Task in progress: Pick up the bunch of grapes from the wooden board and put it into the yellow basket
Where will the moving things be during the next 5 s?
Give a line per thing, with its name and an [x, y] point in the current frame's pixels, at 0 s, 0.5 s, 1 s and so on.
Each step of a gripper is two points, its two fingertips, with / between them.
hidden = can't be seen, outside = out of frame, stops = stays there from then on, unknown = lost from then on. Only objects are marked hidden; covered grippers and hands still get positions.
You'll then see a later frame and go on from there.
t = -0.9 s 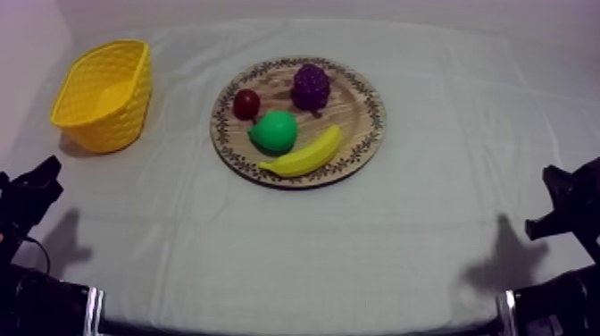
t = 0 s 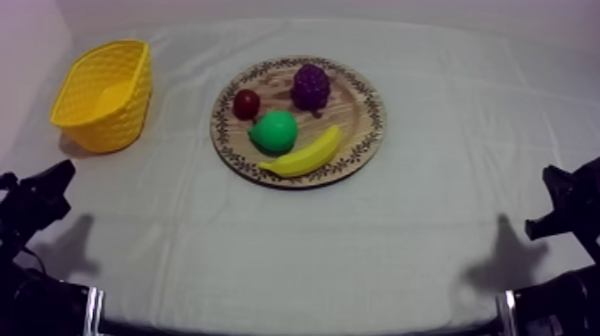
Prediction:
purple bunch of grapes: [310, 88] [310, 88] [310, 88] [310, 88] [310, 88] [310, 88] [311, 88] [312, 89] [313, 90] [315, 83] [316, 59]
robot's left gripper: [71, 172]/[71, 172] [84, 161]/[84, 161] [118, 89]/[118, 89] [218, 54]/[218, 54] [314, 42]/[314, 42] [309, 37]/[346, 40] [289, 53]/[352, 62] [286, 72]/[342, 82] [290, 90]/[339, 102] [298, 88]/[335, 97] [295, 67]/[338, 79]

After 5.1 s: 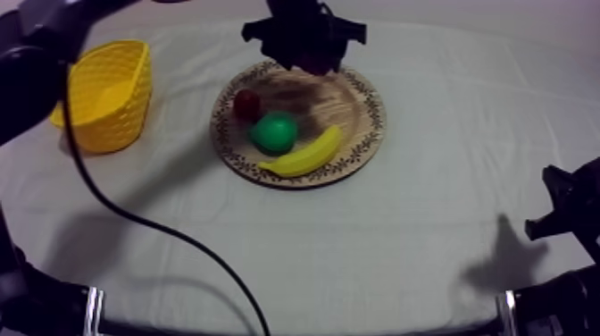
purple bunch of grapes: [316, 53] [238, 50] [160, 47] [83, 44] [95, 60] [106, 90] [110, 106] stops
robot's left gripper: [288, 61]/[332, 72] [197, 53]/[243, 58] [101, 54]/[143, 50] [65, 62]/[104, 54] [81, 72]/[118, 65] [85, 91]/[130, 84] [73, 77]/[117, 67] [61, 85]/[86, 79] [59, 127]/[61, 127] [61, 173]/[61, 173] [52, 178]/[52, 178]

